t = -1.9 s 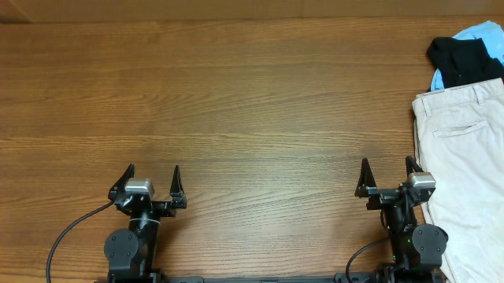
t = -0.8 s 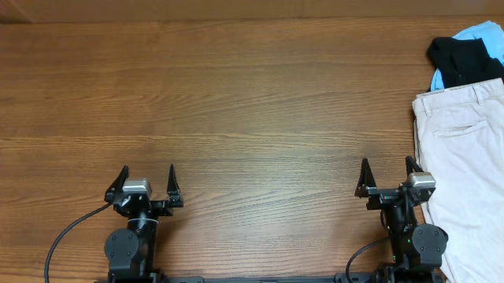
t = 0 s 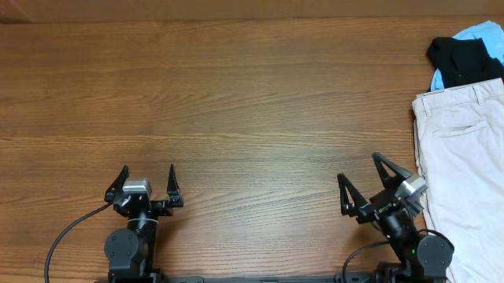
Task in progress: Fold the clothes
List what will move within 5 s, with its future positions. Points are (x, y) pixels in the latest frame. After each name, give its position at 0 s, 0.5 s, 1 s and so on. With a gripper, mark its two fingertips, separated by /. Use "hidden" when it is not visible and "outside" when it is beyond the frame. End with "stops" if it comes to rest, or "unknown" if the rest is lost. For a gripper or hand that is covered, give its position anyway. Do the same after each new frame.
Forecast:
beige shorts: (472, 181) (472, 181) (472, 181) (472, 181) (472, 181) (472, 181) (472, 181) (476, 175) (447, 150) (353, 136) (282, 144)
robot's right gripper: (340, 173)/(374, 154) (369, 148)/(410, 129) (372, 78)/(413, 81) (394, 98)/(433, 99) (403, 111)/(438, 111) (417, 114)/(438, 115) (429, 114)/(432, 114) (448, 98)/(450, 99) (414, 62)/(417, 63) (268, 68)/(270, 68) (177, 137)/(179, 137)

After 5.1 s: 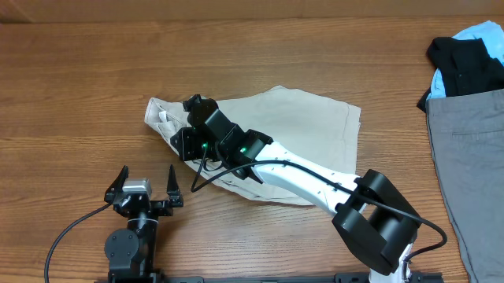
beige shorts: (269, 146) (257, 149) (255, 149) (255, 149) (255, 149) (255, 149) (255, 149) (255, 149) (253, 149) (244, 149) (236, 149)
robot's left gripper: (128, 167)/(171, 166) (128, 167)/(171, 166) (128, 167)/(171, 166) (128, 167)/(171, 166) (159, 158)/(199, 173) (181, 114)/(212, 119) (182, 139)/(213, 135) (179, 150)/(189, 148) (182, 154)/(182, 154) (167, 154)/(167, 154) (148, 141)/(148, 141)
robot's right gripper: (174, 140)/(177, 140) (210, 118)/(233, 117) (303, 121)/(336, 128) (296, 125)/(332, 134) (293, 131)/(329, 141) (293, 133)/(330, 142) (312, 158)/(324, 161) (317, 175)/(324, 177) (323, 185)/(323, 185) (327, 184)/(327, 184) (330, 135)/(334, 137)

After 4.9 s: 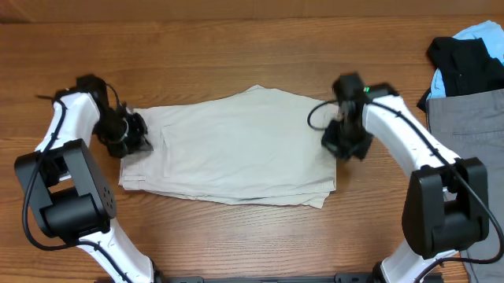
beige shorts: (236, 149) (236, 149) (236, 149) (236, 149) (231, 144) (230, 142) (229, 142) (228, 142) (230, 140) (250, 131) (252, 131)
robot's left gripper: (150, 147)/(151, 147) (153, 127)/(154, 127) (163, 122)/(163, 122) (158, 129)/(158, 129) (153, 120)/(154, 120) (139, 118)/(140, 117) (119, 115)/(125, 112) (114, 120)/(127, 114) (111, 121)/(129, 112) (110, 121)/(130, 111) (114, 120)/(148, 105)
robot's right gripper: (334, 151)/(335, 152) (319, 115)/(321, 115) (316, 120)/(317, 121) (322, 124)/(322, 124) (325, 121)/(325, 121) (342, 108)/(342, 108) (342, 113)/(342, 113) (313, 149)/(313, 149) (314, 125)/(314, 125) (329, 106)/(333, 109) (336, 57)/(370, 77)

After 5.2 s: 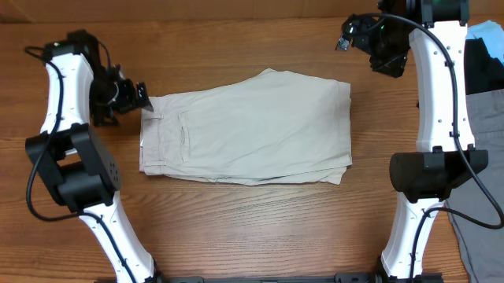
beige shorts: (252, 131) (254, 131) (258, 131) (237, 131) (205, 127) (210, 122) (223, 118) (228, 116) (229, 115) (234, 115) (238, 117)
robot's left gripper: (121, 124)/(153, 111) (131, 135)/(157, 120) (167, 132)/(168, 132) (153, 137)/(154, 137) (107, 112)/(108, 112) (164, 88)/(164, 88) (171, 78)/(171, 78) (132, 78)/(132, 78) (170, 72)/(171, 72) (226, 72)/(226, 72) (240, 78)/(241, 77)
robot's right gripper: (337, 49)/(373, 68) (335, 50)/(372, 67) (335, 50)/(372, 67) (332, 53)/(369, 69) (324, 71)/(361, 86) (320, 106)/(350, 117) (317, 129)/(330, 135) (292, 129)/(306, 134) (275, 129)/(289, 133) stops

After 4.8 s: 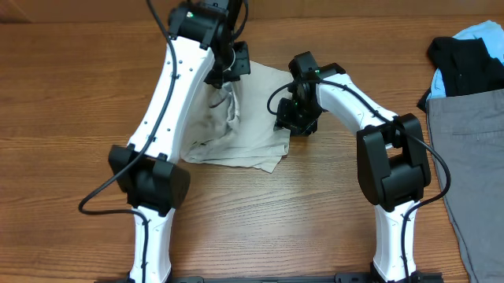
beige shorts: (236, 116) (242, 117) (252, 116) (251, 116) (251, 115) (255, 118) (262, 122) (267, 126) stops
robot's left gripper: (235, 77)/(235, 77) (250, 81)/(253, 81) (259, 98)/(261, 98) (226, 86)/(229, 86) (228, 82)/(228, 82) (230, 87)/(230, 87) (218, 89)/(218, 89) (177, 71)/(177, 71) (237, 118)/(237, 118) (242, 152)/(242, 152) (237, 155)/(237, 155)
robot's right gripper: (275, 129)/(289, 133) (282, 128)/(303, 135) (310, 119)/(335, 129) (318, 106)/(324, 109) (281, 125)/(281, 125) (280, 146)/(280, 146) (285, 153)/(285, 153) (296, 114)/(319, 121) (311, 85)/(315, 87) (300, 102)/(303, 104) (307, 94)/(315, 98)

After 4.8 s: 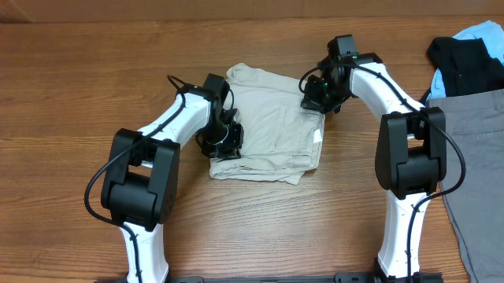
beige shorts: (267, 126) (267, 126) (267, 126) (267, 126) (265, 122) (224, 103) (127, 104) (91, 113) (118, 97) (151, 78) (92, 111)
robot's left gripper: (237, 157)/(237, 157) (223, 124)/(240, 123) (189, 119)/(219, 114) (209, 127)/(237, 125) (228, 121)/(233, 121) (192, 102)/(192, 101) (86, 127)/(86, 126) (66, 155)/(65, 154) (115, 125)/(115, 124) (137, 115)/(137, 114) (65, 155)/(65, 154)
robot's right gripper: (304, 105)/(306, 106) (319, 55)/(355, 69) (323, 44)/(365, 57) (333, 45)/(384, 54) (329, 47)/(378, 56) (326, 53)/(375, 60) (320, 74)/(367, 82) (319, 70)/(366, 79) (321, 72)/(368, 81) (323, 72)/(372, 81) (324, 70)/(373, 79)

